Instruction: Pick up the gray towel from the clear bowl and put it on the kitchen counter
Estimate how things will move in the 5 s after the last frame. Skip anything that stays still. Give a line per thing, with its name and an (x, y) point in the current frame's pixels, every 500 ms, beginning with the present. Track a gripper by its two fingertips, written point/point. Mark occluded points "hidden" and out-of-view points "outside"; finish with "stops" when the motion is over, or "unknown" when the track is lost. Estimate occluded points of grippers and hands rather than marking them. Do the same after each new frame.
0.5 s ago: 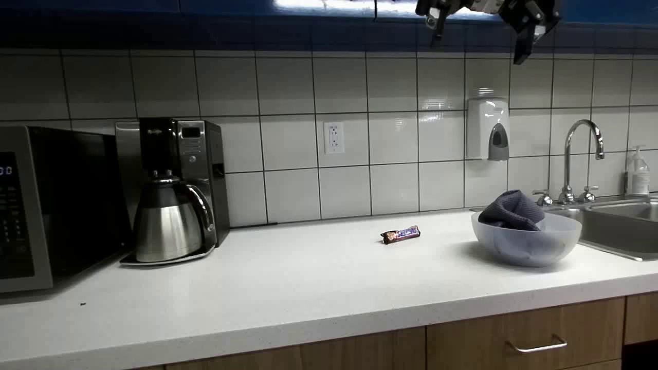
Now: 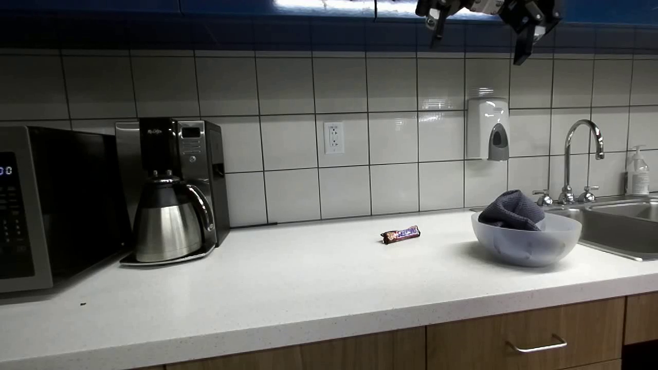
gripper: (516, 62)/(440, 46) (516, 62)/(440, 46) (516, 87)/(449, 74) (516, 115)/(458, 105) (531, 128)/(476, 120) (561, 140)/(504, 132) (561, 155)/(508, 146) (562, 176)/(510, 167) (554, 193)/(506, 184) (542, 206)/(497, 198) (538, 211)/(494, 203)

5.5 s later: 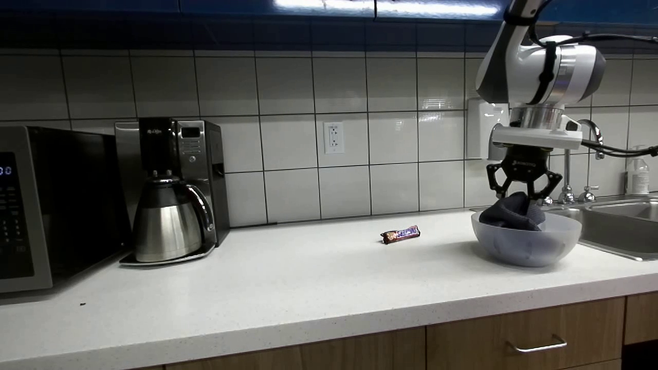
gray towel: (517, 228) (518, 229) (511, 215) (491, 177) (473, 151) (421, 152) (395, 171) (382, 198) (397, 228) (408, 252) (408, 256)
gripper: (524, 214)/(502, 210) (513, 211)/(511, 211) (504, 188)/(502, 187) (488, 145)/(486, 145) (469, 114)/(467, 114) (417, 109)/(416, 109) (384, 126)/(383, 126) (379, 158)/(378, 158) (390, 191)/(389, 191) (405, 218)/(403, 217) (423, 223)/(399, 219)

